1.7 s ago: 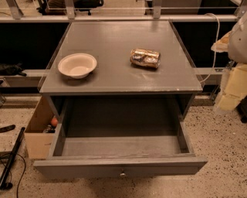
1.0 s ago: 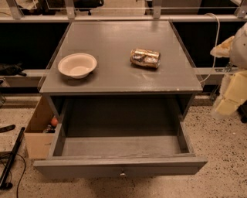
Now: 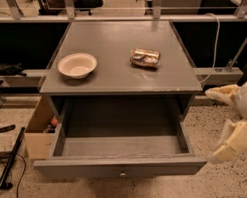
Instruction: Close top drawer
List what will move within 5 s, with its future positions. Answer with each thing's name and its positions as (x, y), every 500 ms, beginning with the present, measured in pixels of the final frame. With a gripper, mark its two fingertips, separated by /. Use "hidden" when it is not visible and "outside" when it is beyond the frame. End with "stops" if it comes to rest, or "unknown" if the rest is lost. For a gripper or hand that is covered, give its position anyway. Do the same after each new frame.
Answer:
robot gripper with yellow fingers: (206, 93)/(209, 159) (198, 124)/(200, 164) (194, 138)/(195, 156) (188, 147)/(190, 153) (175, 164)/(176, 168) (170, 173)/(171, 177) (169, 171)/(170, 175) (164, 172)/(166, 176) (160, 177)/(161, 180) (157, 176)/(158, 180) (152, 176)/(152, 180)

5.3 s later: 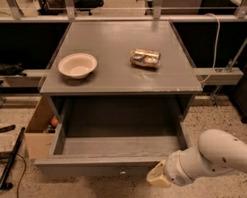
gray wooden drawer: (122, 138) (122, 137) (122, 137) (121, 131) (121, 121) (121, 115) (121, 114) (121, 113) (121, 110) stops
robot gripper with yellow fingers: (147, 176)/(148, 180) (148, 175)/(148, 180) (149, 173)/(147, 182) (154, 157)/(148, 187) (157, 138)/(147, 182) (151, 133)/(142, 171) (146, 142)/(140, 160) (138, 139)/(137, 144) (137, 131)/(136, 135) (138, 130)/(135, 139) (138, 128)/(134, 143)

